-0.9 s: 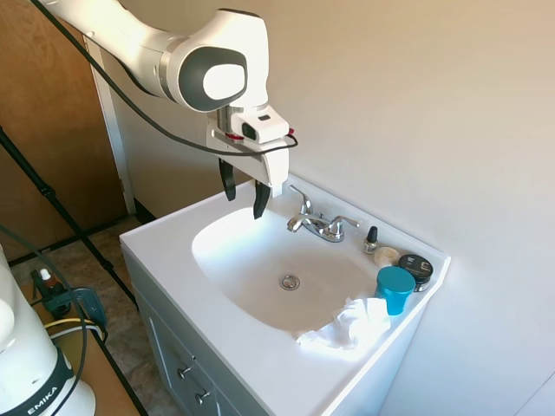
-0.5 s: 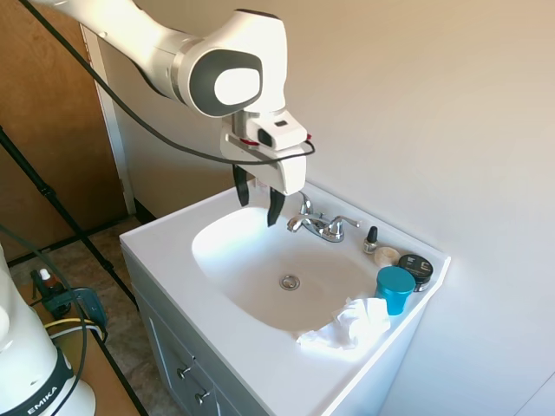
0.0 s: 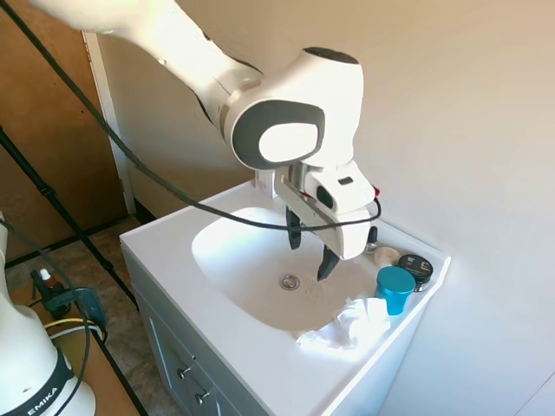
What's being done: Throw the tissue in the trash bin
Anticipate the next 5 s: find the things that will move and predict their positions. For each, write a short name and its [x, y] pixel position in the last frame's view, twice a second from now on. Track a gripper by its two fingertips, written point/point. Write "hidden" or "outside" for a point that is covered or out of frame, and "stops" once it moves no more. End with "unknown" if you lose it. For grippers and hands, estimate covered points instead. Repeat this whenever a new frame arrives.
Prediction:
crumpled white tissue: [350, 326] [350, 326] [350, 326] [350, 326] [345, 305] [340, 282] [325, 250] [255, 172] [206, 156] [175, 164] [170, 189]
gripper: [321, 274]/[296, 245] [351, 286]/[329, 256] [364, 320]/[344, 287] [366, 328]/[348, 295] [363, 330]/[350, 306] [357, 320]/[352, 309] [340, 249]/[340, 249] [254, 155]/[254, 155] [199, 135]/[199, 135] [180, 161]/[180, 161] [178, 189]/[178, 189]

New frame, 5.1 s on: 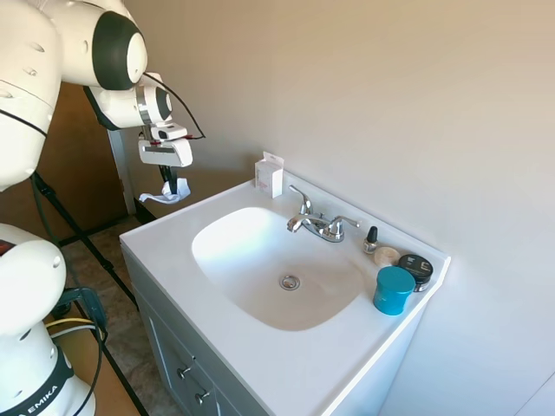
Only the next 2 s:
gripper: [176, 190]/[176, 190] [174, 195]/[174, 195] [176, 195]/[171, 194] [181, 192]/[170, 190] [191, 150]/[175, 147]

